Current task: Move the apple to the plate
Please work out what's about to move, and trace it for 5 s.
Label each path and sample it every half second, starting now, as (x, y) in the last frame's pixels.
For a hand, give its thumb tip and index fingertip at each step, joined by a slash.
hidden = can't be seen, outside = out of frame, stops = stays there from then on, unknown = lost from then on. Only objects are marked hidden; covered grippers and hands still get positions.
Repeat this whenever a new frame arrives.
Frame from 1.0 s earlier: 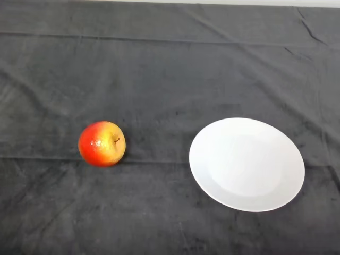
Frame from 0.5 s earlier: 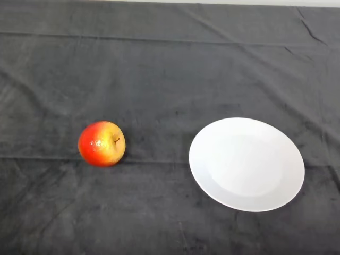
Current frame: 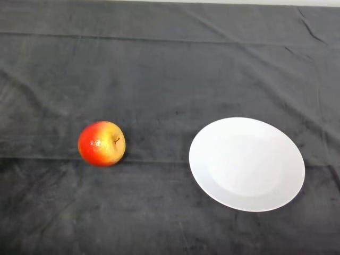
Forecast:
red and yellow apple: (102, 143) (102, 143) (102, 143) (102, 143) (102, 143) (102, 143) (102, 143) (108, 139) (121, 119) (167, 116) (199, 133)
black robot hand: outside (14, 163)/(0, 101) (37, 165)/(0, 100) (56, 172)/(0, 100) (75, 176)/(11, 99) (99, 181)/(44, 96) (123, 178)/(83, 87) (133, 163)/(125, 112) (142, 146)/(140, 97) (184, 147)/(190, 96) (205, 166)/(228, 117)

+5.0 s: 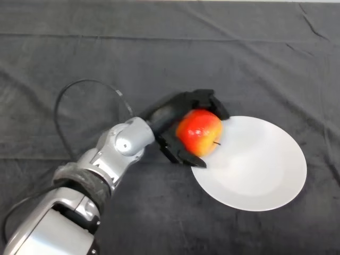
red and yellow apple: (199, 133) (230, 152) (233, 155) (225, 151) (223, 151) (220, 155) (225, 152) (219, 155) (224, 155) stops
black robot hand: (205, 166)/(228, 117) (227, 188)/(262, 144) (228, 193)/(274, 127) (210, 184)/(253, 102) (167, 156)/(194, 53) (123, 153)/(117, 46) (76, 154)/(37, 54) (35, 151)/(0, 72) outside outside outside

